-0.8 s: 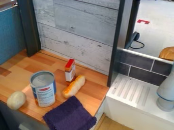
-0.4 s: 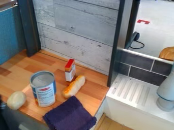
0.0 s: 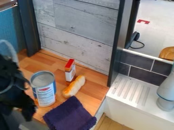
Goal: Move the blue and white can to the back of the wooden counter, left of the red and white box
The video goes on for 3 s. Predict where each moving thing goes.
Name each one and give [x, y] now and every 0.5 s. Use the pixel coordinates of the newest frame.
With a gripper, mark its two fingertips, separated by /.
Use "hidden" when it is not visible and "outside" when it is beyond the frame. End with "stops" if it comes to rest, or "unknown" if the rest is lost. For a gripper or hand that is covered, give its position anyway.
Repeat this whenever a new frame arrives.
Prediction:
blue and white can: [43, 89] [43, 89] [43, 88] [40, 85] [40, 77] [39, 70] [30, 65]
black robot gripper: [7, 115]/[28, 121] [25, 107]/[46, 109] [26, 102]/[48, 102] [21, 98]/[41, 96] [26, 91]/[46, 88] [29, 83]/[47, 79] [20, 75]/[38, 71]

